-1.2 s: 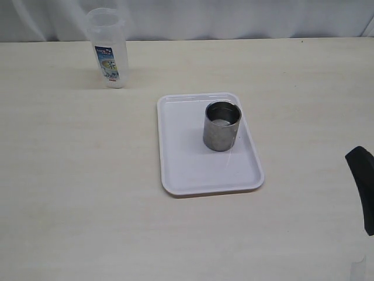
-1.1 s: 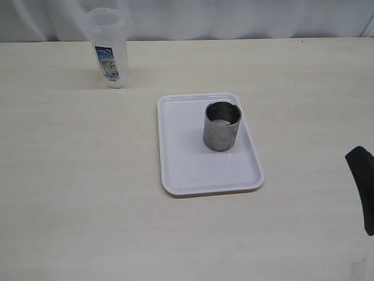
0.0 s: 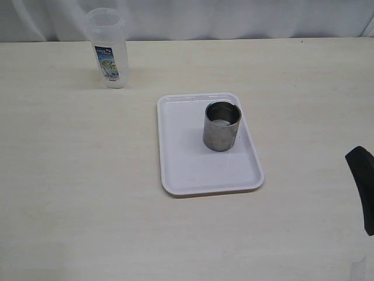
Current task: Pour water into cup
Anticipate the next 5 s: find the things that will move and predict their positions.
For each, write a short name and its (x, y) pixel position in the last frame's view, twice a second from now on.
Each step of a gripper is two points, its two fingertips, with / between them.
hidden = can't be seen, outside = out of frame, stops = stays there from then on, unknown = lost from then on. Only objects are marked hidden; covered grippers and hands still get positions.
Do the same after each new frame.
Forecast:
robot's right gripper: (347, 144)/outside (347, 144)/outside (347, 144)/outside (347, 144)/outside (347, 144)/outside outside (367, 169)/outside (367, 169)/outside outside outside outside

